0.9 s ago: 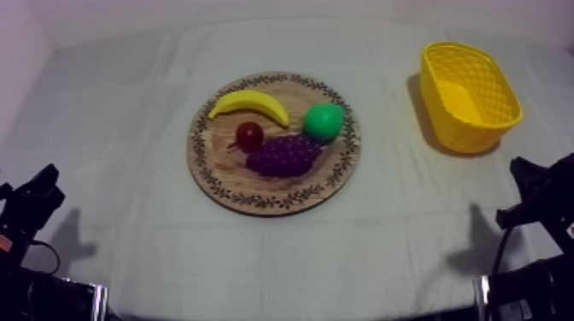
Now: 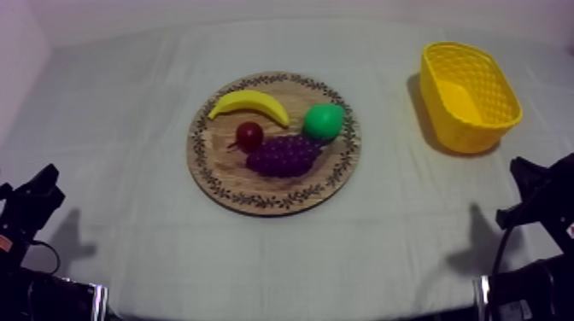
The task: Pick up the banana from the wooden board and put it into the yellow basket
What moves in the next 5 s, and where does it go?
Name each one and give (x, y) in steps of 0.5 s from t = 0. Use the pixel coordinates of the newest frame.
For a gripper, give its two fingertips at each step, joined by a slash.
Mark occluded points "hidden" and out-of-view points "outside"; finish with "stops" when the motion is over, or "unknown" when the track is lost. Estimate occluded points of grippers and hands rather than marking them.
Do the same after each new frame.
robot's right gripper: (514, 163)/(515, 162) (514, 163)/(515, 162) (512, 163)/(512, 163) (518, 152)/(519, 151) (533, 99)/(533, 99) (511, 29)/(511, 28) (442, 8)/(443, 8) (381, 9)/(381, 9) (307, 25)/(308, 20) (274, 63)/(285, 19) (251, 84)/(262, 42)

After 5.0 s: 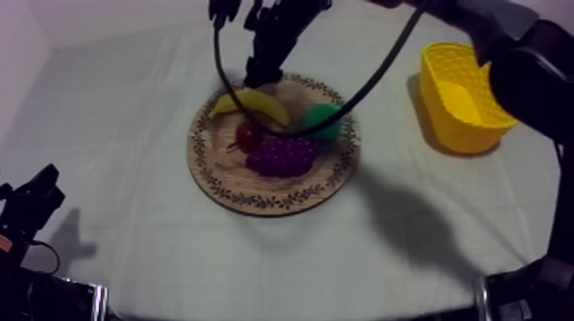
yellow banana: (250, 103) (251, 104) (274, 77) (297, 50) (340, 31) (412, 25) (469, 30) (460, 96) stops
robot's right gripper: (251, 84)/(262, 42) (244, 101)/(256, 64) (252, 112)/(260, 84) (269, 87)/(274, 74) (348, 12)/(358, 1) outside (464, 40)/(477, 37) (457, 61)/(485, 56) (474, 51)/(501, 46) (505, 95)/(513, 93) (519, 165)/(520, 165)

